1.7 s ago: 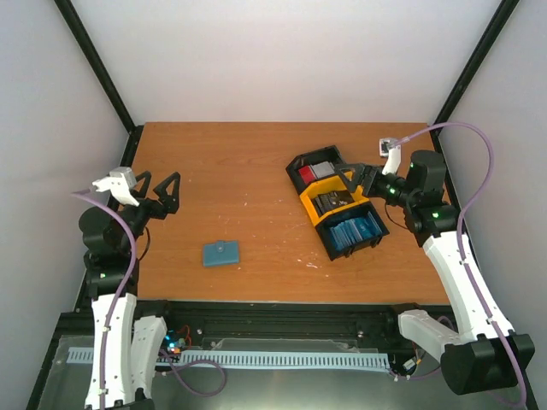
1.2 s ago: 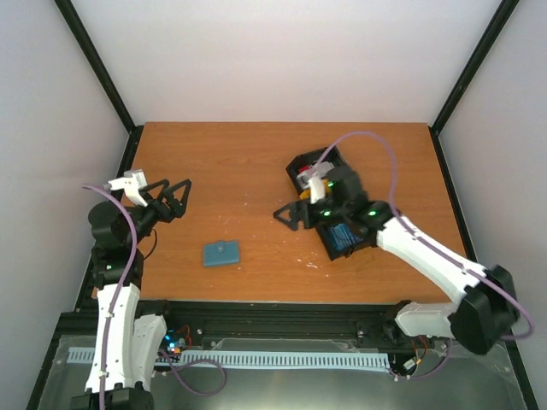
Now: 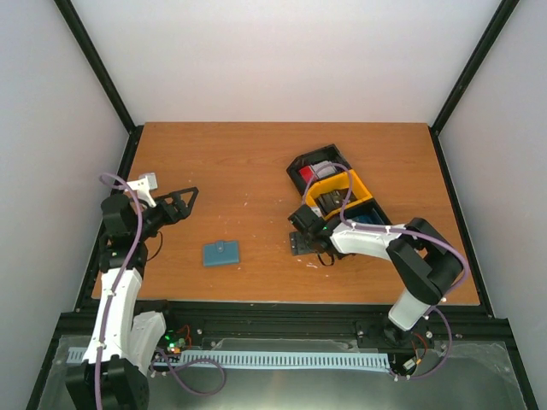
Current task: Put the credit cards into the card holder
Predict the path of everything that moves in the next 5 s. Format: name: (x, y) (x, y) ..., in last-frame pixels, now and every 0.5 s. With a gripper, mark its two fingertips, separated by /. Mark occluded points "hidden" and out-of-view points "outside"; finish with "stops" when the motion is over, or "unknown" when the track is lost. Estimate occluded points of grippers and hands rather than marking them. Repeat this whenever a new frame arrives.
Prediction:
teal card holder: (220, 253) (220, 253) (223, 252) (233, 248) (241, 246) (244, 248) (245, 248) (244, 246) (243, 241) (246, 238) (250, 235)
robot's left gripper: (177, 194)/(196, 189) (184, 230)/(201, 212) (199, 261)/(209, 247) (214, 245)/(220, 239) (234, 231)/(239, 228) (223, 231)/(233, 224) (225, 248)/(234, 240) (229, 247)/(236, 238) (232, 245)/(237, 239) (233, 241)/(238, 235) (225, 238)/(235, 230)
robot's right gripper: (296, 243)/(322, 239) (302, 240)/(326, 236) (236, 236)/(251, 229) (247, 239)/(259, 234) (254, 242)/(262, 238) (260, 246)/(269, 243) (241, 248)/(252, 240) (244, 242)/(251, 238) (249, 235)/(249, 235) (254, 236)/(254, 235) (267, 230)/(267, 230)

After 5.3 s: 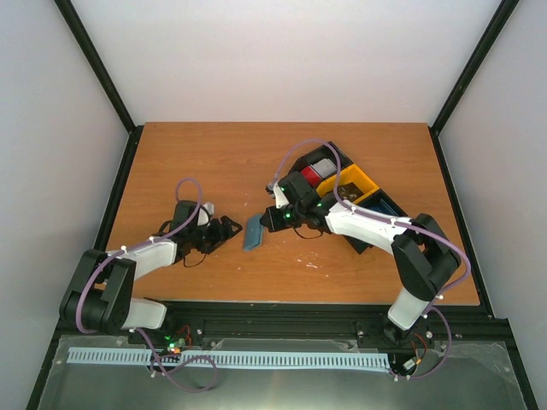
teal card holder: (253, 232) (252, 234) (250, 236) (248, 235) (251, 234) (248, 235) (245, 236) stops
robot's left gripper: (226, 239)/(242, 228) (228, 237)/(247, 226) (231, 237)/(250, 228) (232, 235)/(247, 229) (231, 236)/(240, 233) (236, 240)/(240, 237) (231, 241)/(238, 237) (230, 244)/(235, 241) stops
robot's right gripper: (262, 221)/(262, 221) (257, 223)/(258, 223) (256, 223)/(257, 223) (257, 222)/(258, 222) (281, 222)/(291, 220) (270, 223)/(282, 220) (255, 237)/(261, 235) (250, 239)/(257, 237) (242, 239)/(249, 237) (244, 237)/(253, 235) (246, 235)/(255, 233)

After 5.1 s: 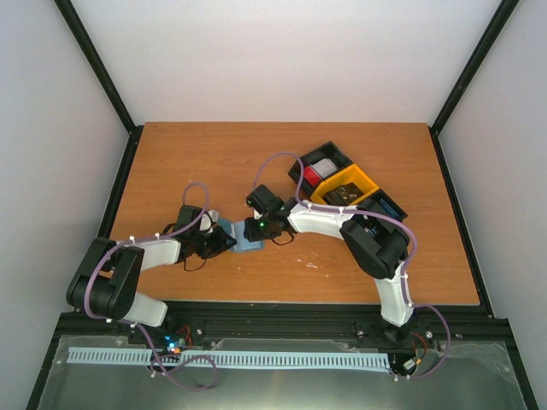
robot's left gripper: (234, 244)/(236, 242) (235, 242)/(237, 241) (235, 242)/(237, 241) (235, 242)/(237, 241) (236, 242)/(238, 241) (236, 242)/(238, 241) (236, 242)/(238, 241) (235, 242)/(237, 241) (235, 242)/(237, 241) (214, 237)/(225, 230) (219, 218)/(227, 213)
robot's right gripper: (245, 235)/(255, 234) (236, 237)/(244, 238) (246, 231)/(255, 231) (250, 235)/(257, 236) (245, 234)/(251, 235) (240, 234)/(249, 235) (238, 231)/(247, 233) (240, 231)/(245, 232) (239, 230)/(245, 230) (240, 232)/(243, 232) (237, 231)/(240, 231)

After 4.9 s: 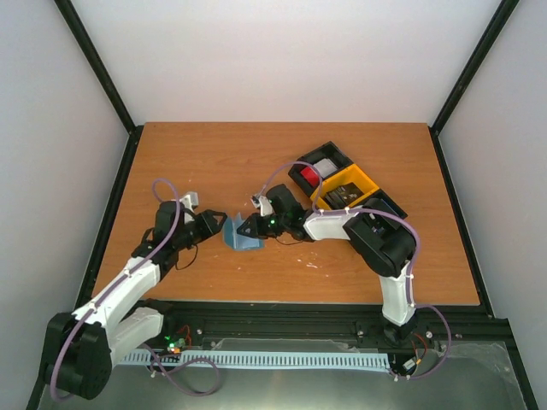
teal card holder: (243, 233) (244, 234) (243, 233) (242, 233) (241, 233) (239, 233) (233, 233) stops
robot's left gripper: (217, 221)/(226, 215) (229, 225)/(237, 220) (231, 231)/(240, 225) (229, 230)/(239, 223) (228, 229)/(237, 222) (226, 232)/(234, 226) (225, 231)/(234, 225) (223, 232)/(234, 225) (219, 235)/(225, 231) (211, 237)/(219, 231) (212, 236)/(220, 231)
robot's right gripper: (238, 231)/(240, 231) (235, 234)/(239, 234) (236, 239)/(242, 238) (237, 234)/(243, 234) (239, 228)/(243, 229) (241, 228)/(242, 228) (241, 231)/(242, 231) (235, 229)/(238, 229) (236, 232)/(236, 232) (243, 234)/(243, 234) (250, 231)/(254, 231)

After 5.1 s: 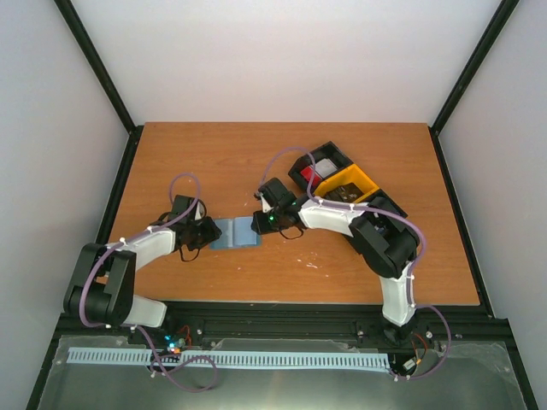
robot's left gripper: (213, 236)/(220, 232) (211, 236)/(219, 231) (207, 227)/(216, 221) (218, 225)/(226, 220) (221, 228)/(230, 223) (222, 223)/(231, 219) stops
robot's right gripper: (252, 227)/(259, 226) (228, 228)/(238, 224) (223, 230)/(233, 226) (238, 222)/(248, 218) (330, 169)/(342, 166) (338, 183)/(350, 178) (337, 196)/(349, 189) (338, 198)/(349, 191) (341, 196)/(352, 189) (345, 194)/(354, 188) (349, 190)/(355, 187)

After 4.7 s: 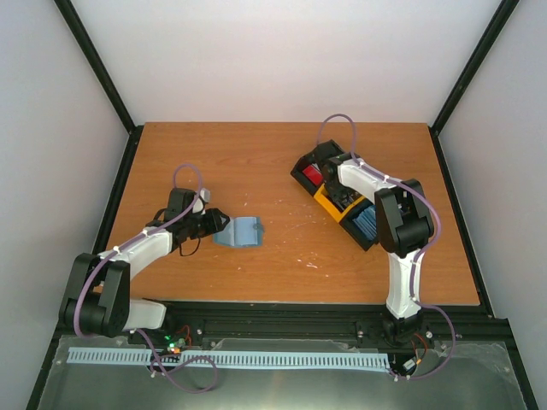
black credit card: (351, 193) hidden hidden hidden hidden hidden hidden hidden (352, 185) (345, 175) (295, 182)
robot's left gripper: (219, 222)/(228, 219) (218, 222)/(227, 219) (218, 223)/(227, 219) (217, 224)/(227, 220) (217, 225)/(227, 221) (217, 223)/(227, 220) (217, 224)/(227, 220) (217, 224)/(227, 220) (218, 223)/(228, 219) (219, 219)/(230, 215) (231, 203)/(242, 205)
robot's right gripper: (347, 193)/(355, 188) (352, 192)/(356, 189) (348, 197)/(357, 190) (351, 194)/(359, 189) (352, 195)/(360, 189) (359, 190)/(363, 186) (361, 187)/(364, 185) (362, 185)/(362, 184) (364, 180)/(365, 179) (353, 170)/(353, 169) (298, 191)/(298, 191)

